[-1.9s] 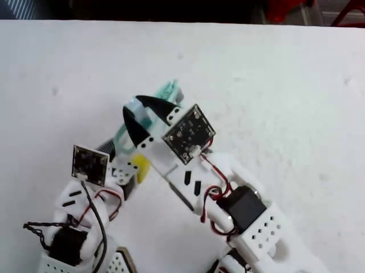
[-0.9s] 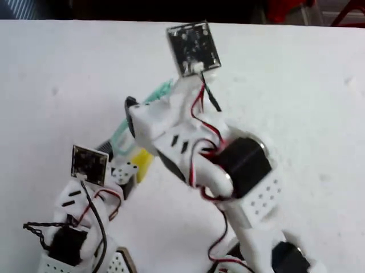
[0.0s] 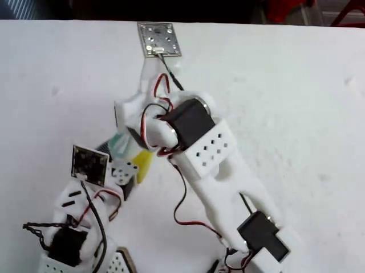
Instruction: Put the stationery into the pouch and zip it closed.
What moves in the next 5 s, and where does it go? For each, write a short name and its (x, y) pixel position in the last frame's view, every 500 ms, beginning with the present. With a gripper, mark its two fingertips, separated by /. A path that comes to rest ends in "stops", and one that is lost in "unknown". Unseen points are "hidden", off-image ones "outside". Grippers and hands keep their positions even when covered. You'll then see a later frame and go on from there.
clear pouch with teal zipper: (145, 124) (160, 111) (168, 121) (179, 134) (191, 143) (193, 147) (198, 148) (202, 154) (197, 159) (188, 159) (190, 160)
left gripper: (131, 134)/(153, 146) (117, 139)/(144, 150) (116, 126)/(136, 132) (114, 124)/(139, 133) (131, 134)/(161, 156) (159, 126)/(174, 154) (166, 133)/(181, 149) (176, 155)/(185, 168) (168, 151)/(194, 188) (154, 138)/(180, 172) (164, 138)/(187, 174)
right gripper: (132, 115)/(148, 109) (167, 100)/(174, 96) (180, 104)/(187, 99) (191, 124)/(196, 118) (205, 142)/(210, 135) (206, 148)/(210, 140) (212, 147)/(216, 139) (212, 145)/(218, 134) (204, 154)/(207, 148) (200, 153)/(203, 147) (203, 154)/(206, 148)

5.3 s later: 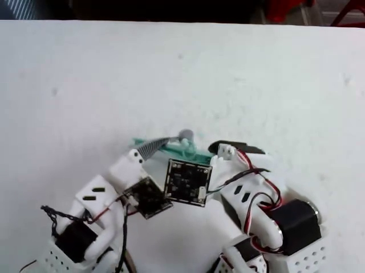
clear pouch with teal zipper: (191, 161) (201, 158) (205, 153) (206, 152) (206, 147) (206, 145) (209, 149) (206, 144) (197, 145) (189, 145) (187, 145)
left gripper: (171, 138)/(191, 175) (173, 146)/(182, 160) (178, 151)/(184, 158) (179, 152)/(184, 158) (179, 152)/(185, 158) (179, 152)/(185, 158) (180, 152)/(188, 162) (176, 150)/(189, 167) (172, 149)/(196, 173) (170, 149)/(191, 167) (171, 148)/(179, 152)
right gripper: (205, 155)/(208, 148) (202, 149)/(205, 141) (184, 161)/(192, 133) (177, 165)/(187, 132) (172, 174)/(186, 127) (166, 161)/(181, 117) (169, 152)/(173, 143) (163, 128)/(170, 119) (162, 125)/(170, 117) (166, 116)/(176, 108) (176, 102)/(186, 96)

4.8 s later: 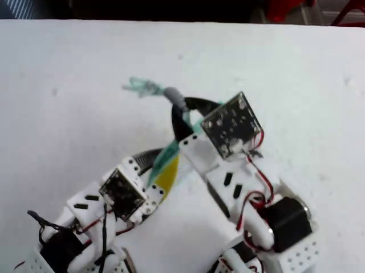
clear pouch with teal zipper: (187, 146) (187, 144) (189, 144) (151, 120) (143, 145) (144, 152) (144, 152) (144, 152) (144, 152) (145, 154) (146, 154)
left gripper: (172, 148)/(179, 154) (171, 146)/(178, 151) (171, 150)/(178, 155) (135, 128)/(144, 133) (175, 149)/(178, 159) (187, 158)/(189, 169) (188, 161)/(189, 172) stops
right gripper: (173, 104)/(184, 98) (180, 99)/(189, 93) (205, 86)/(214, 83) (180, 108)/(202, 94) (178, 117)/(200, 103) (166, 132)/(185, 120) (150, 148)/(166, 137) (147, 148)/(162, 139) (146, 144)/(162, 136) (145, 147)/(158, 140) (146, 140)/(153, 136)

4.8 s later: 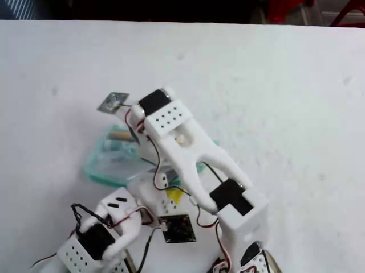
clear pouch with teal zipper: (147, 156) (145, 152) (141, 146) (152, 143) (149, 135) (141, 131) (140, 131) (139, 131) (139, 132) (139, 133) (143, 135)
left gripper: (186, 165)/(188, 176) (187, 163)/(188, 173) (176, 142)/(179, 153) (154, 130)/(164, 134) (133, 120)/(145, 120) (122, 114)/(134, 113) (120, 113)/(132, 111) (119, 113)/(132, 111) (118, 114)/(129, 111) (118, 113)/(130, 111) (122, 119)/(152, 129)
right gripper: (144, 154)/(152, 149) (149, 121)/(155, 117) (149, 97)/(156, 93) (164, 80)/(171, 77) (193, 92)/(201, 88) (208, 146)/(243, 119) (168, 170)/(196, 126) (135, 126)/(160, 98) (130, 112)/(143, 101) (135, 108)/(145, 100) (145, 98)/(155, 90)

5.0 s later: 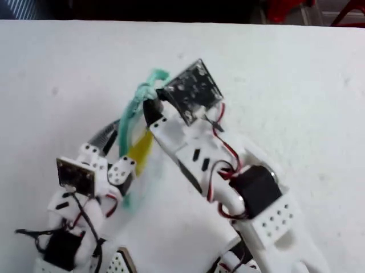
clear pouch with teal zipper: (143, 135) (141, 139) (137, 136) (144, 143) (150, 143) (154, 140) (156, 139) stops
left gripper: (122, 119)/(152, 129) (116, 126)/(139, 131) (113, 127)/(125, 129) (130, 135)/(141, 138) (137, 137)/(147, 143) (139, 137)/(149, 143) (140, 137)/(150, 142) (141, 137)/(152, 142) (142, 137)/(152, 141) (142, 139)/(152, 144) (141, 140)/(151, 144)
right gripper: (145, 98)/(155, 90) (152, 113)/(162, 104) (145, 104)/(156, 95) (154, 102)/(164, 93) (167, 99)/(176, 90) (180, 92)/(190, 84) (191, 82)/(202, 76) (203, 73)/(214, 68) (207, 68)/(217, 63) (211, 70)/(228, 66) (190, 96)/(225, 88)

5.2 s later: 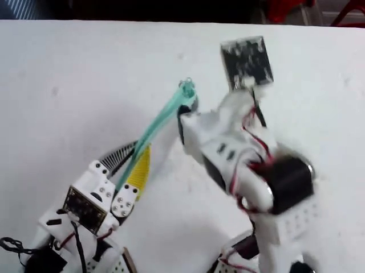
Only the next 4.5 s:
clear pouch with teal zipper: (157, 138) (156, 139) (157, 138) (155, 143) (142, 136) (104, 88) (147, 85) (171, 83) (167, 89) (150, 102)
left gripper: (140, 140)/(150, 144) (138, 142)/(148, 146) (140, 141)/(149, 145) (143, 144)/(162, 157) (133, 143)/(162, 160) (78, 122)/(109, 121) (77, 121)/(107, 115) (75, 119)/(107, 113) (70, 116)/(102, 110) (69, 116)/(100, 110)
right gripper: (181, 106)/(224, 97) (136, 117)/(177, 108) (151, 115)/(177, 108) (152, 113)/(168, 109) (142, 102)/(152, 100) (117, 66)/(126, 63) (165, 76)/(172, 74) (186, 91)/(195, 88) (181, 113)/(190, 109) (155, 121)/(163, 116)

